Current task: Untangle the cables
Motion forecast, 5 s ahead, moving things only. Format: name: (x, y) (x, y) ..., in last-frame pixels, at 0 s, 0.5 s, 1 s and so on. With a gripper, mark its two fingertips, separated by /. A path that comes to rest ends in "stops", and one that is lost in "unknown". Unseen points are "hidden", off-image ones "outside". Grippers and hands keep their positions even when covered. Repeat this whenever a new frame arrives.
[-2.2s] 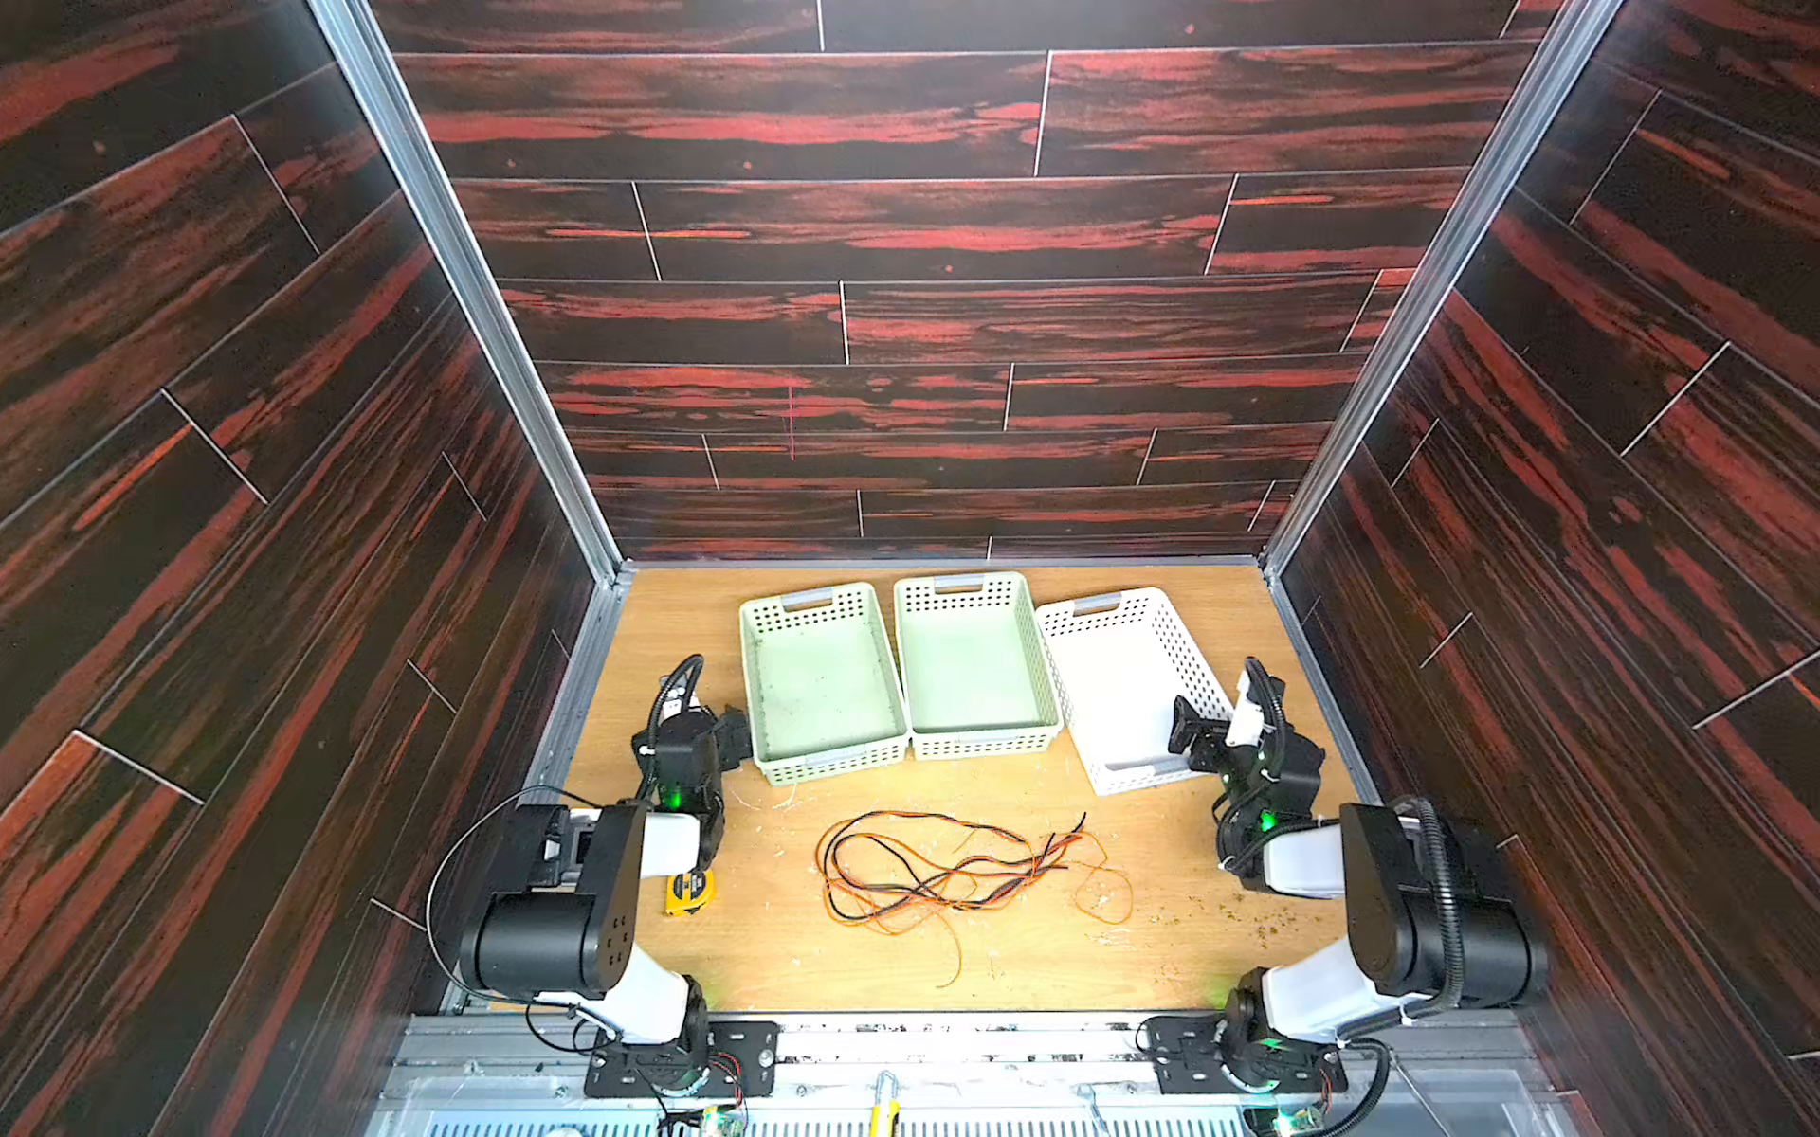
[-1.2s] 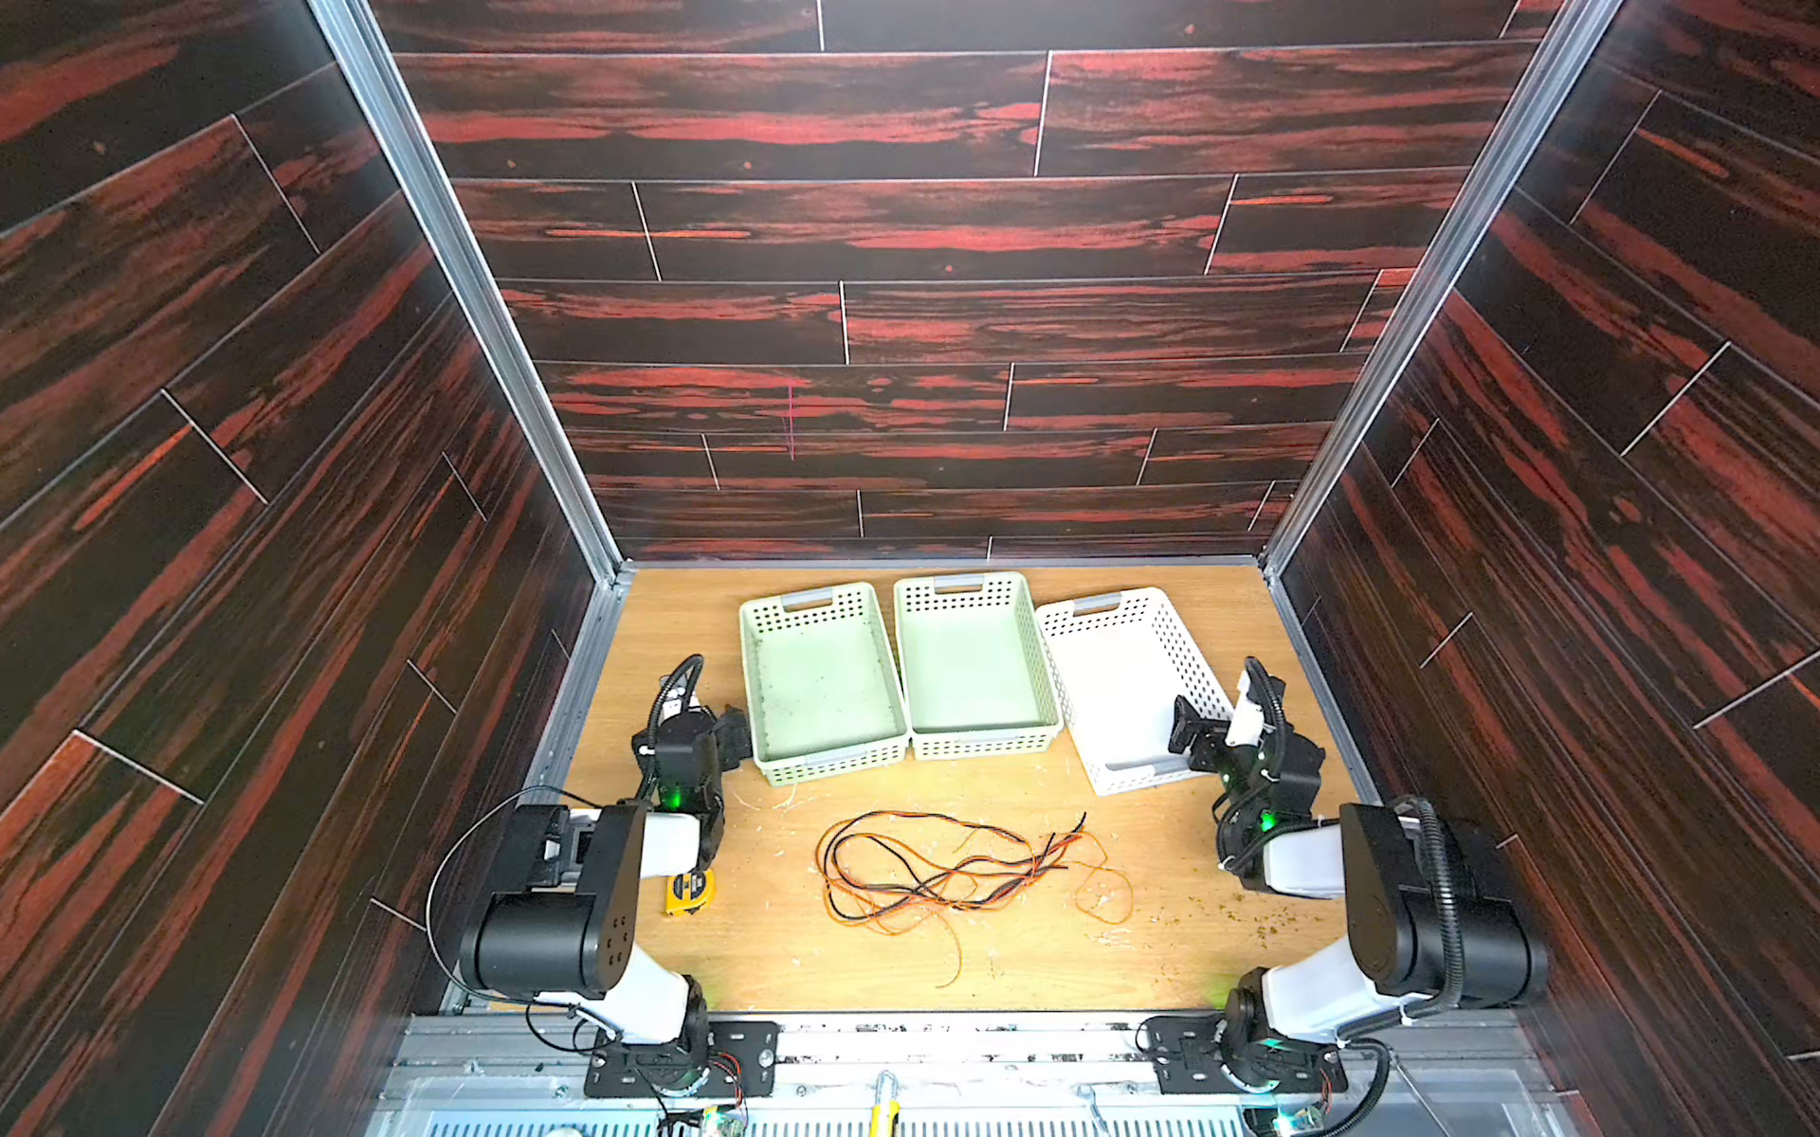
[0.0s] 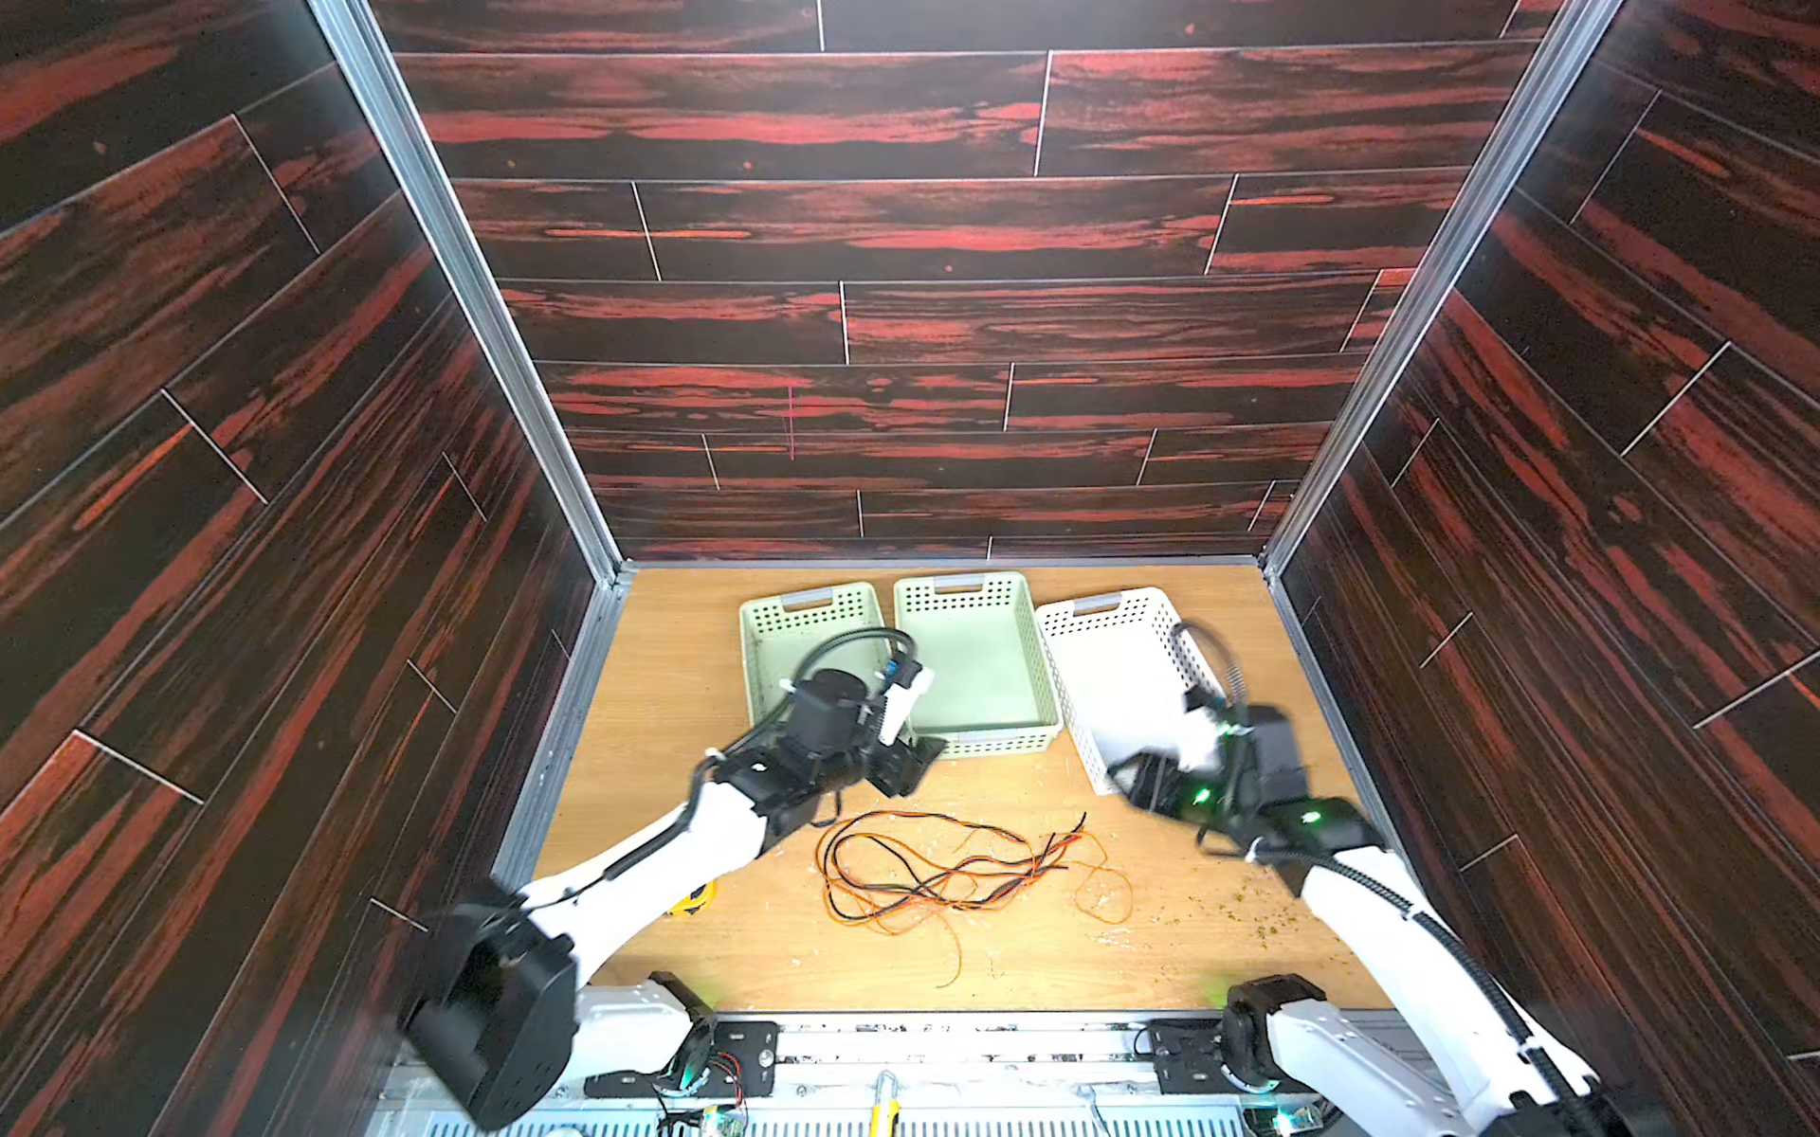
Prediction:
thin orange cable: (981, 893) (981, 893) (975, 889) (965, 878) (971, 860) (997, 834) (1025, 792) (1056, 724) (1092, 648) (1126, 599) (1123, 573)
robot's left gripper: (902, 714)/(942, 744) (939, 745)/(972, 781) (944, 753)/(976, 791) (954, 758)/(984, 798) (981, 788)/(1008, 830) (1011, 821)/(1031, 873) (1019, 833)/(1036, 881) (1018, 842)/(1029, 872) (1003, 857)/(1013, 883) (991, 863)/(1001, 889) (981, 845)/(1001, 893)
robot's right gripper: (1108, 771)/(1141, 781) (1077, 856)/(1111, 867) (1089, 868)/(1095, 870) (1089, 785)/(1090, 785) (1078, 717)/(1079, 716) (1076, 671)/(1076, 671) (1065, 641)/(1065, 641) (1088, 551)/(1089, 551) (1153, 450)/(1155, 450) (1244, 362)/(1246, 362) (1216, 368)/(1217, 367)

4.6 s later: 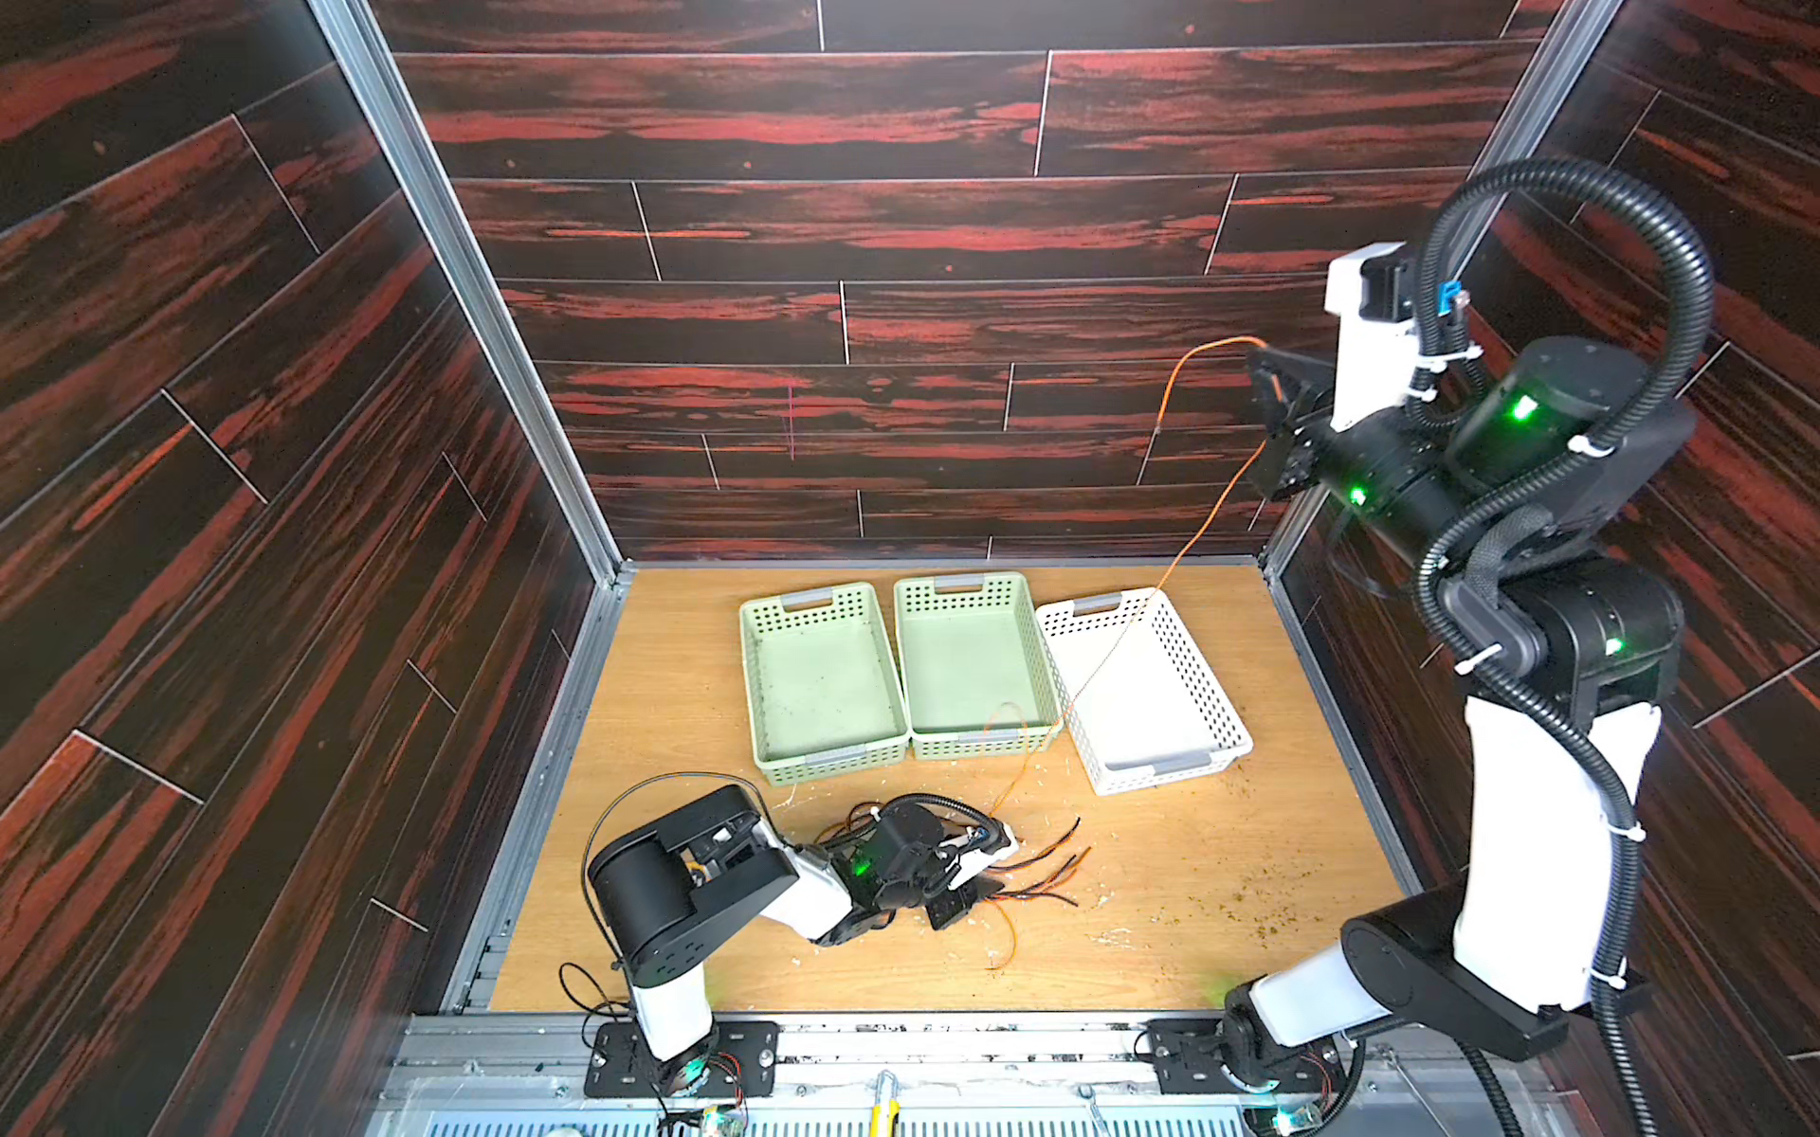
thin orange cable: (1132, 591) (1120, 568) (1086, 611) (1081, 620) (1075, 716) (1047, 732) (1018, 747) (1012, 728) (1015, 754) (1018, 753) (1020, 712)
robot's left gripper: (989, 863)/(1000, 889) (983, 828)/(1008, 887) (1006, 735)/(1042, 805) (1076, 681)/(1117, 737) (1115, 695)/(1116, 697) (1075, 622)/(1077, 624) (1068, 614)/(1070, 616) (1076, 617)/(1077, 620) (1086, 656)/(1086, 658) (1084, 657)/(1085, 659) (1042, 632)/(1043, 634)
robot's right gripper: (1254, 356)/(1255, 356) (1170, 402)/(1171, 401) (1086, 500)/(1087, 499) (1092, 503)/(1093, 503) (1098, 526)/(1108, 517) (1147, 575)/(1192, 556) (1077, 707)/(1101, 694) (1043, 730)/(1066, 701) (1016, 722)/(1035, 678) (1025, 678)/(1026, 677) (1068, 650)/(1069, 649)

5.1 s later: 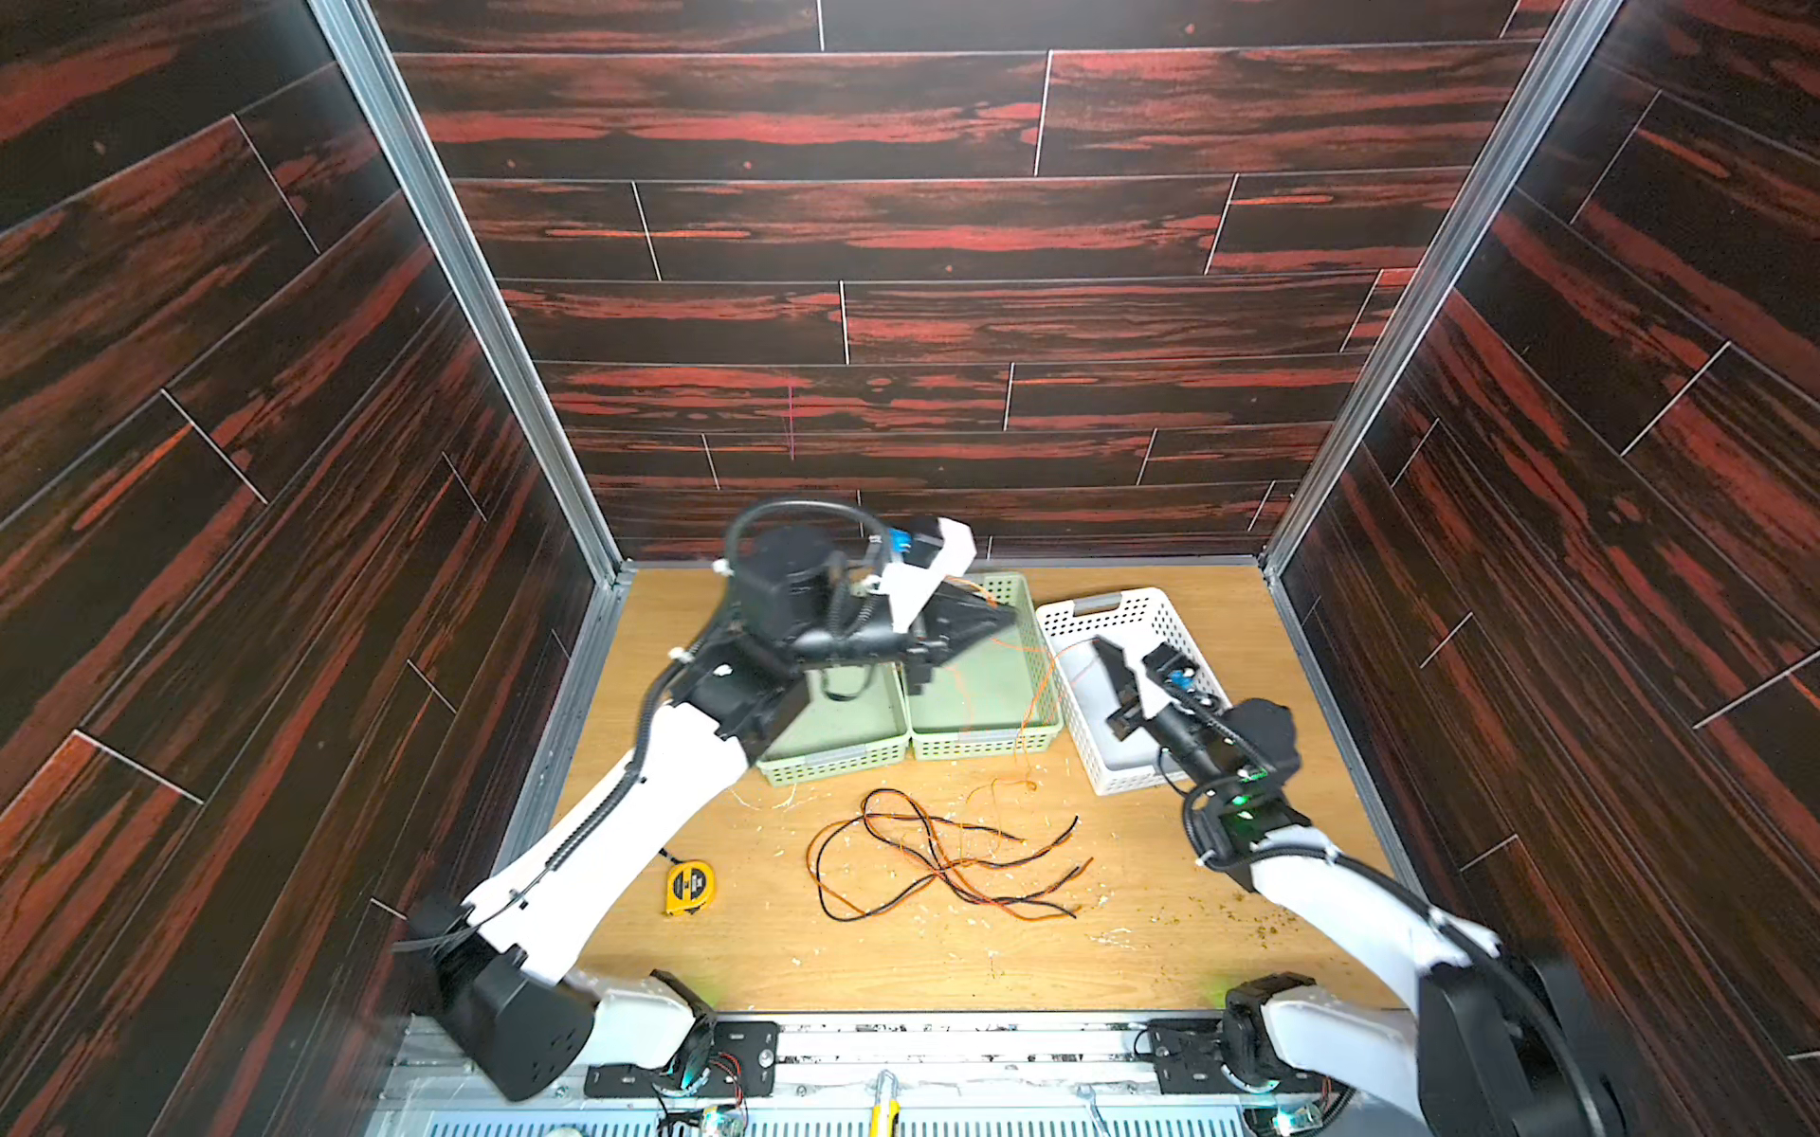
thin orange cable: (1021, 702) (1000, 667) (927, 587) (876, 568) (739, 532) (621, 515) (626, 501) (713, 515) (789, 519) (796, 523) (828, 533)
thin red-orange cable: (950, 867) (950, 867) (950, 867) (950, 867) (950, 867) (975, 862) (1078, 798) (1109, 623) (1139, 466) (1180, 420) (1198, 458)
robot's left gripper: (1016, 615)/(1016, 617) (887, 544)/(889, 546) (764, 489)/(766, 490) (675, 460)/(677, 460) (595, 445)/(597, 445) (546, 439)/(549, 439) (620, 400)/(622, 400) (723, 367)/(725, 368) (767, 354)/(769, 355) (800, 373)/(802, 374) (825, 380)/(827, 382)
robot's right gripper: (1090, 641)/(1090, 641) (1181, 645)/(1181, 645) (1266, 668)/(1267, 667) (1294, 693)/(1294, 694) (1318, 710)/(1319, 711) (1338, 726)/(1339, 726) (1260, 678)/(1261, 678) (1156, 515)/(1157, 515) (1188, 386)/(1189, 385) (1267, 265)/(1269, 264) (1283, 320)/(1284, 319)

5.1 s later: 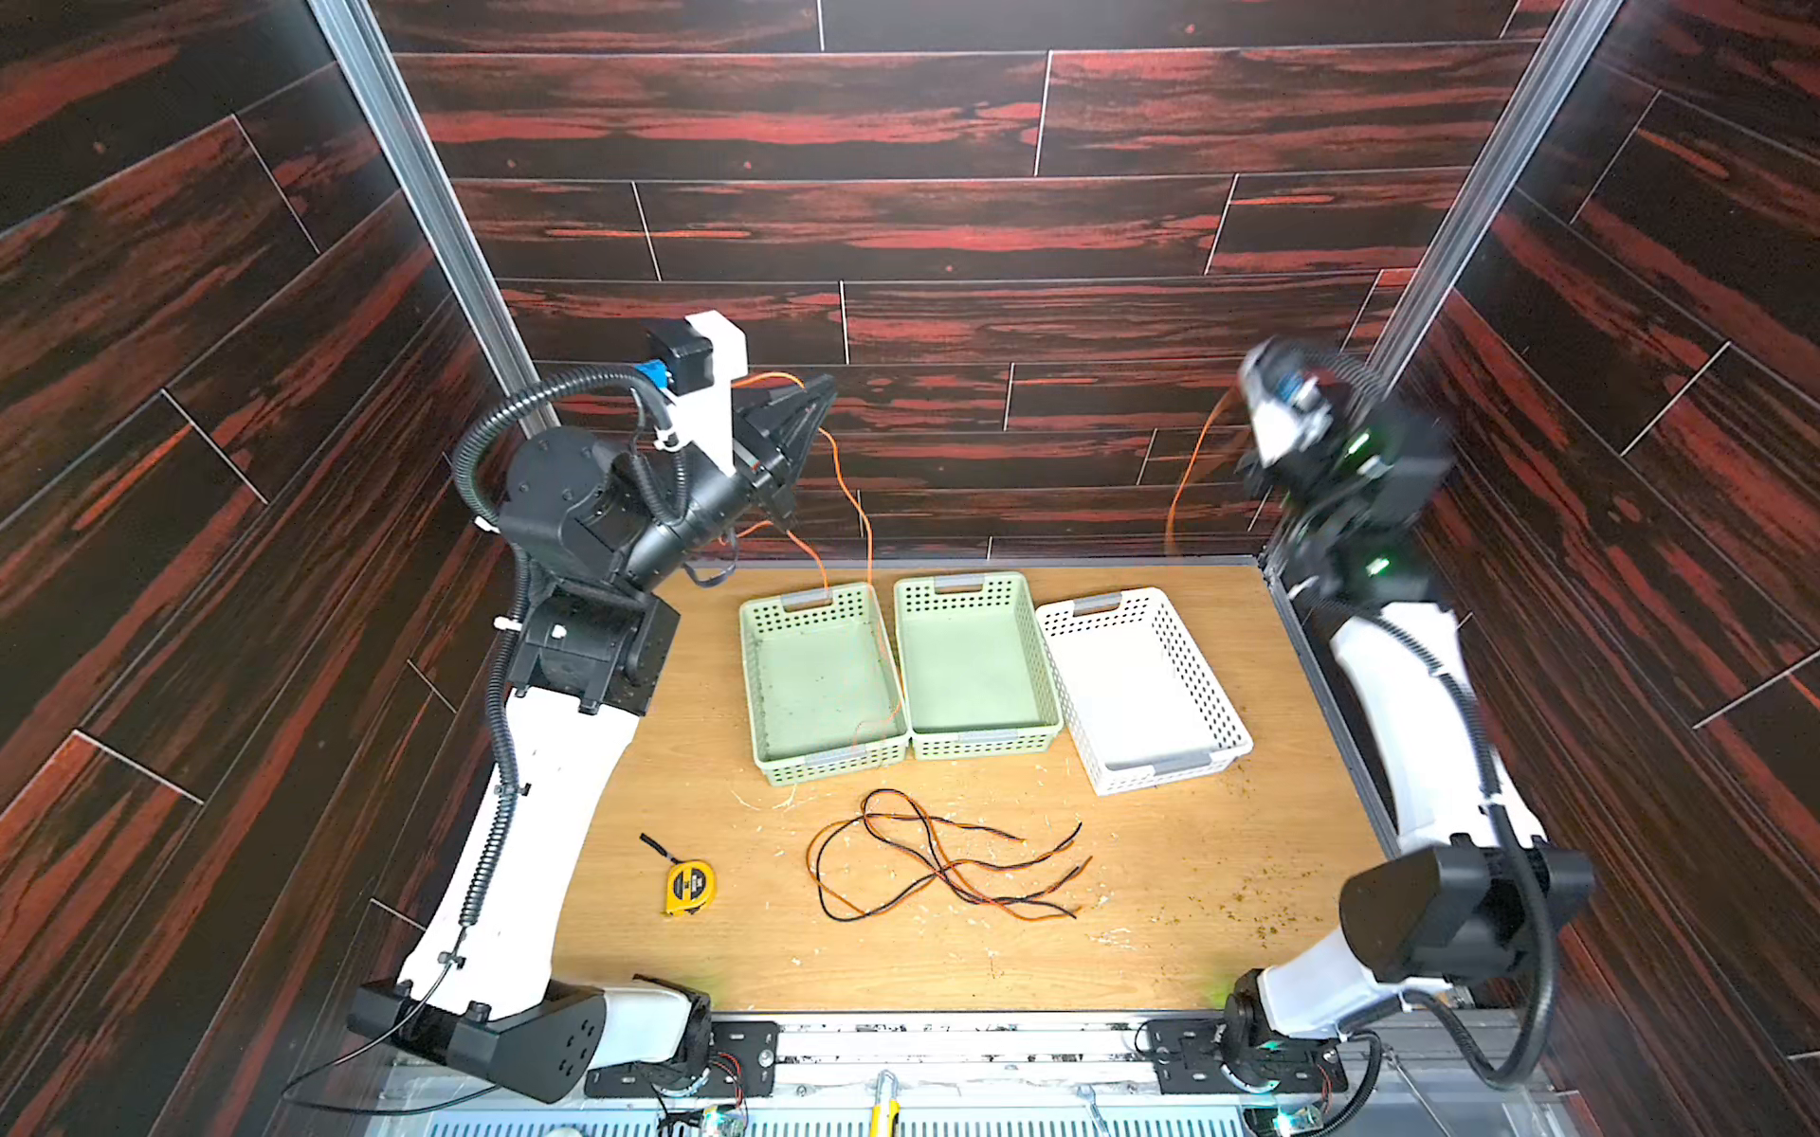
thin orange cable: (836, 534) (857, 558) (889, 560) (918, 564) (929, 592) (940, 599) (946, 610) (1001, 568) (1120, 500) (1160, 475) (1200, 478)
thin red-orange cable: (1200, 469) (1148, 654) (1135, 699) (1132, 708) (1132, 708) hidden hidden (1132, 708) stops
robot's left gripper: (832, 383)/(834, 384) (876, 406)/(877, 408) (916, 438)/(918, 439) (931, 452)/(933, 454) (953, 464)/(955, 466) (970, 478)/(971, 480) (965, 493)/(967, 495) (889, 567)/(908, 581) (869, 616)/(924, 649) (889, 667)/(931, 703) (899, 680)/(936, 715)
robot's right gripper: (1250, 389)/(1251, 389) (1179, 577)/(1179, 577) (1155, 626)/(1197, 613) (1161, 645)/(1219, 623) (993, 744)/(1004, 691) (948, 695)/(957, 662) (951, 659)/(951, 658) (1057, 567)/(1058, 566) (1149, 455)/(1150, 454) (1222, 406)/(1223, 406) (1239, 420)/(1240, 419)

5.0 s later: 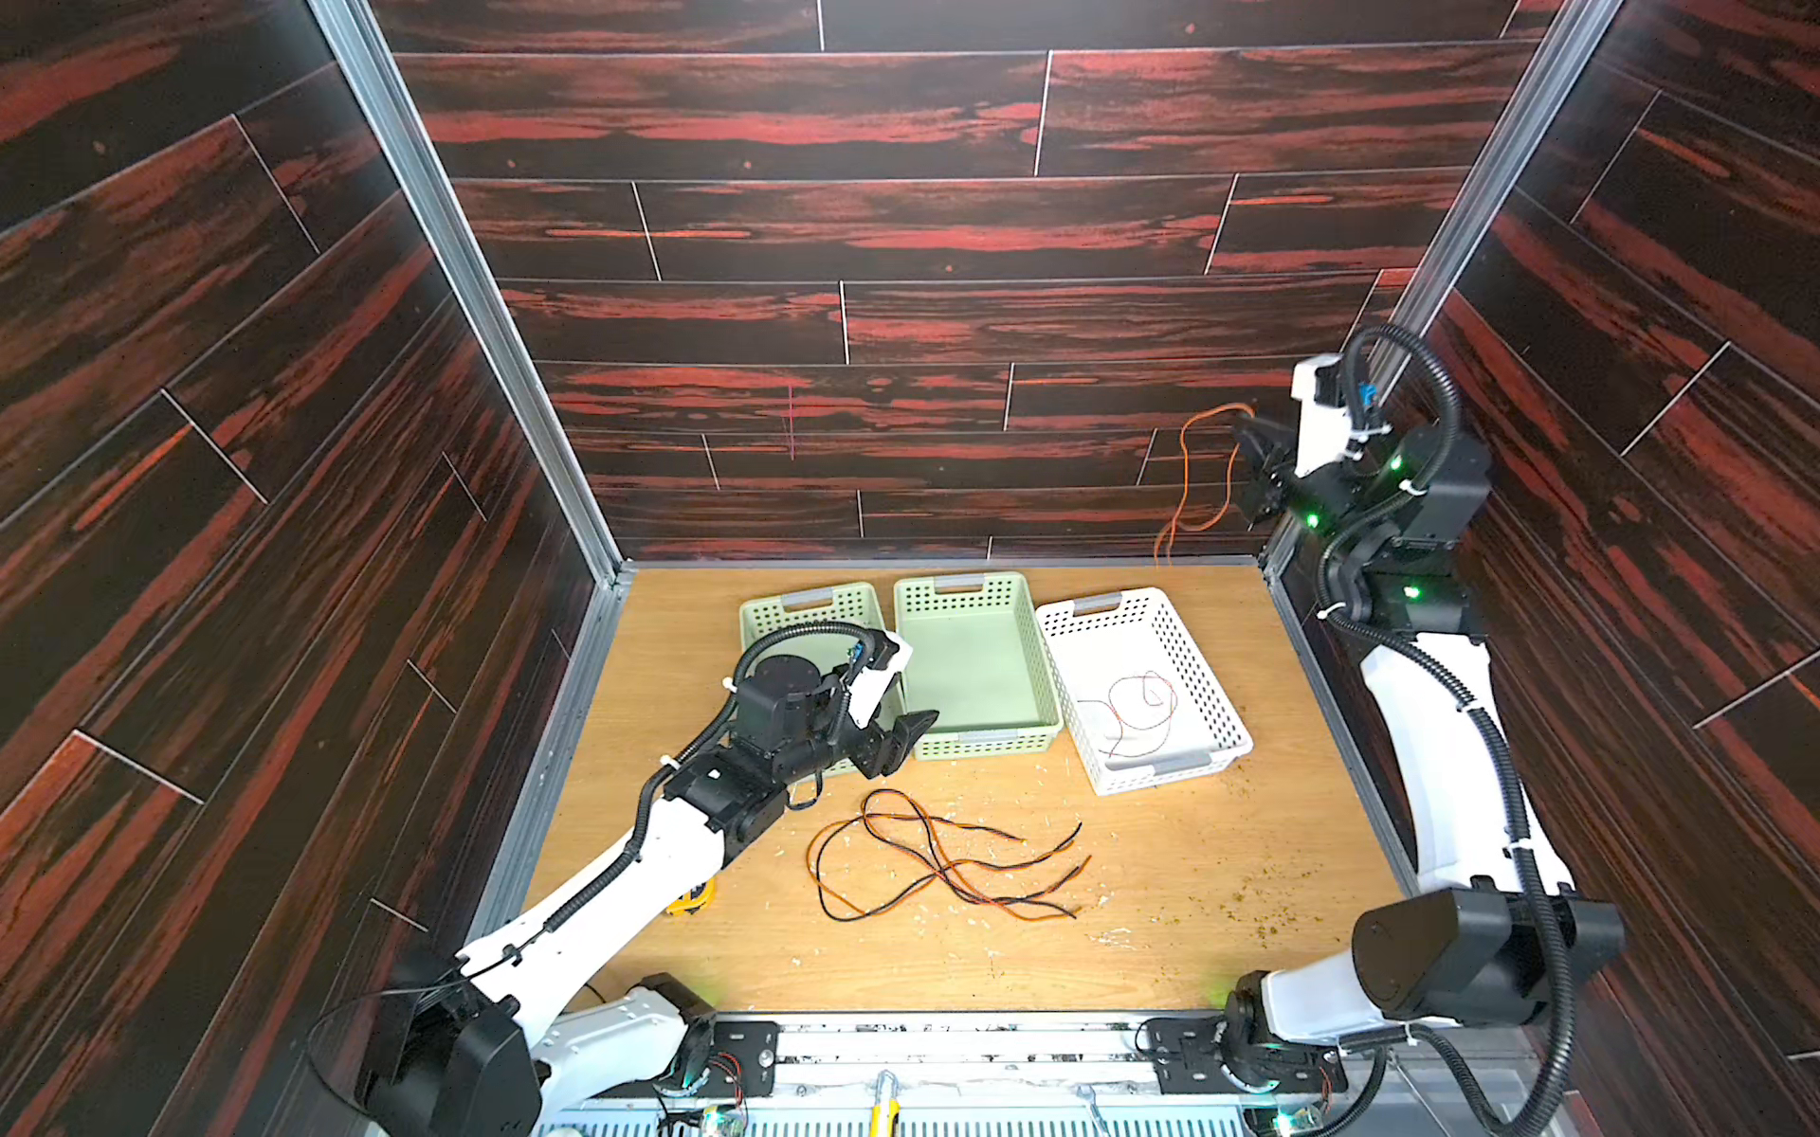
thin orange cable: (1200, 478) (1131, 677) (1117, 686) stops
robot's left gripper: (899, 680)/(936, 715) (914, 708)/(946, 743) (914, 722)/(945, 756) (909, 741)/(938, 778) (920, 772)/(939, 809) (993, 857)/(995, 892) (1034, 882)/(1034, 910) (1042, 863)/(1043, 869) (1024, 800)/(1038, 842) (905, 772)/(946, 795) (863, 811)/(910, 811)
robot's right gripper: (1239, 420)/(1240, 420) (1174, 591)/(1174, 591) (1159, 645)/(1163, 645) (1149, 655)/(1198, 655) (1127, 659)/(1185, 657) (1140, 690)/(1192, 691) (1137, 699)/(1180, 703) (1143, 708)/(1176, 713) (1148, 721)/(1182, 727) (1107, 739)/(1139, 739) (1072, 754)/(1104, 750)

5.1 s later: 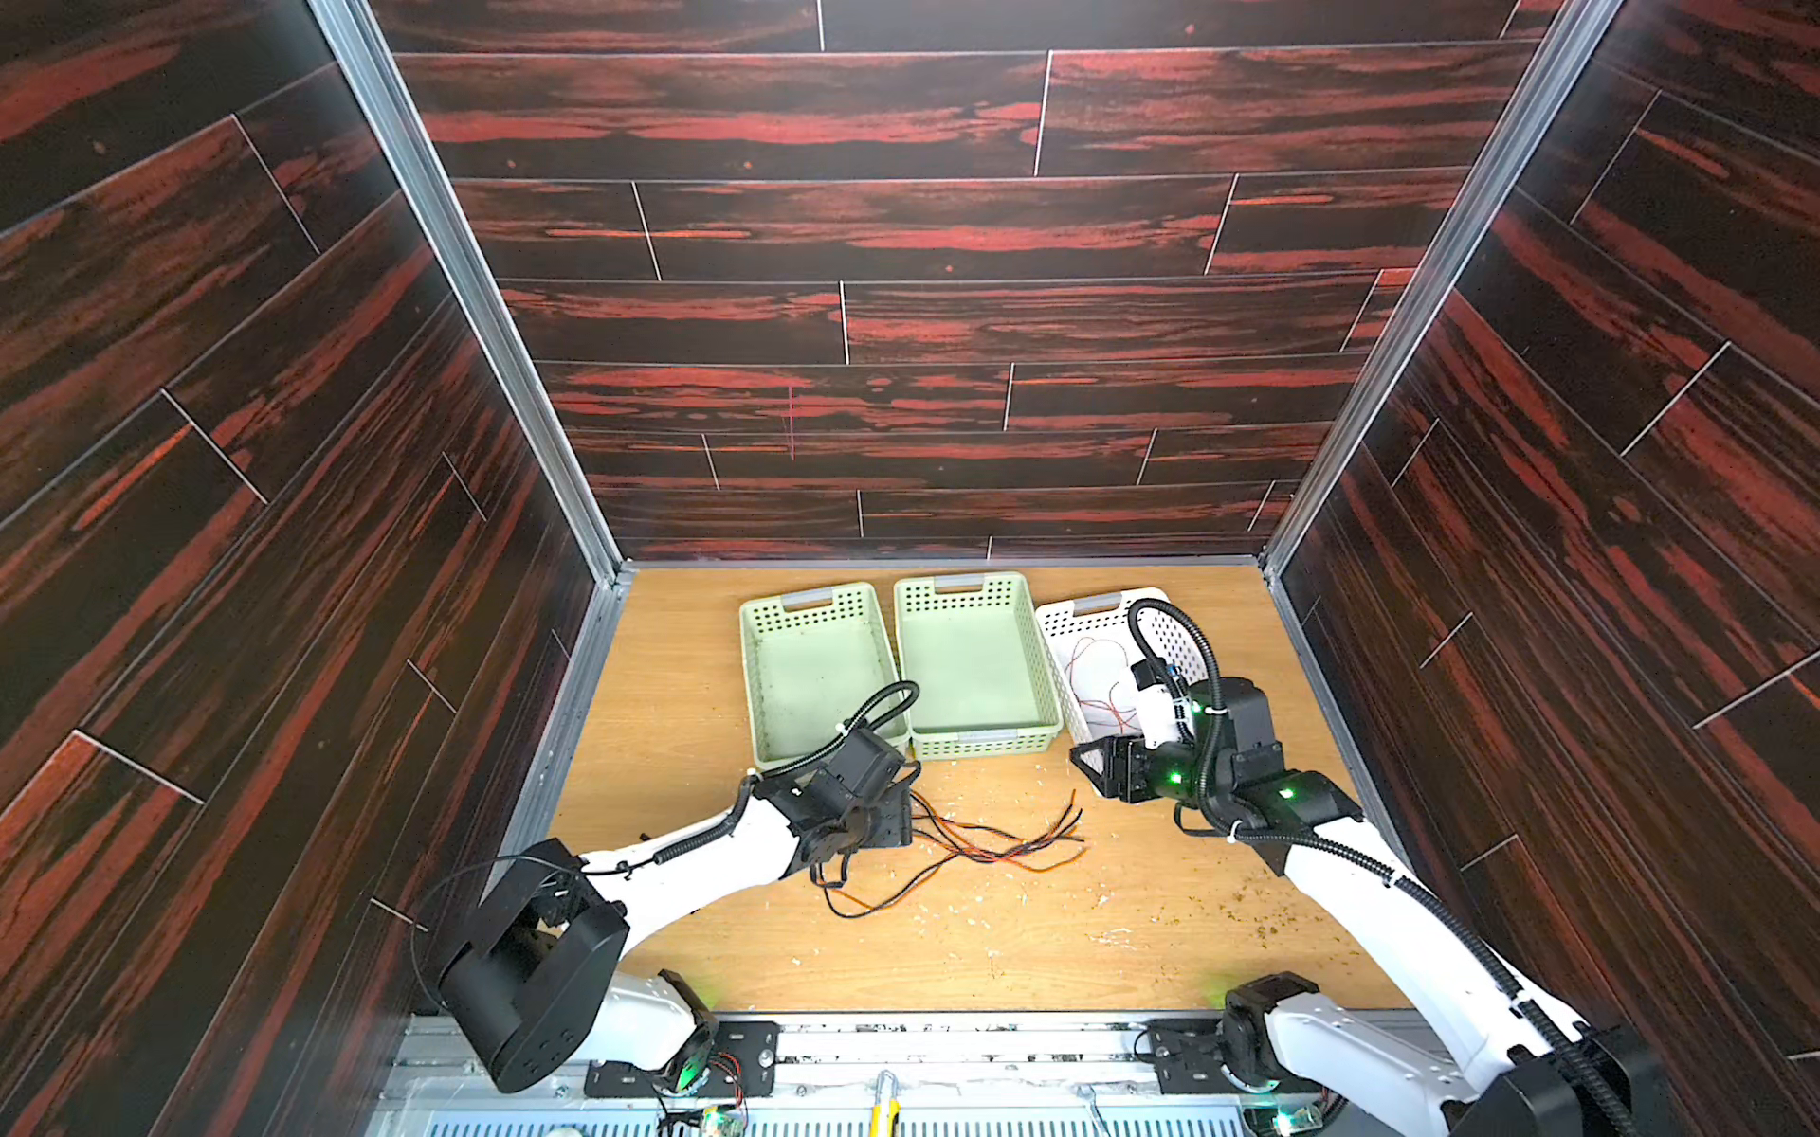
black cable: (941, 850) (942, 854) (944, 864) (944, 856) (944, 843) (944, 830) stops
red-orange cable: (947, 850) (947, 856) (947, 869) (948, 853) (950, 834) (952, 814) (957, 799) (961, 799) (958, 796) stops
robot's left gripper: (860, 818)/(907, 815) (869, 828)/(906, 821) (890, 812)/(894, 812) (924, 760)/(927, 761) (944, 724)/(947, 726) (933, 715)/(936, 717) (903, 717)/(906, 719) (892, 716)/(895, 718) (886, 704)/(902, 715) (852, 700)/(908, 742) (916, 725)/(956, 776)
robot's right gripper: (1071, 755)/(1103, 750) (1066, 755)/(1098, 750) (1057, 753)/(1087, 746) (1004, 772)/(1024, 751) (968, 777)/(983, 756) (966, 741)/(969, 740) (1014, 699)/(1016, 698) (1026, 703)/(1027, 702) (1003, 717)/(1004, 716) (992, 702)/(992, 701) (992, 691)/(993, 691)

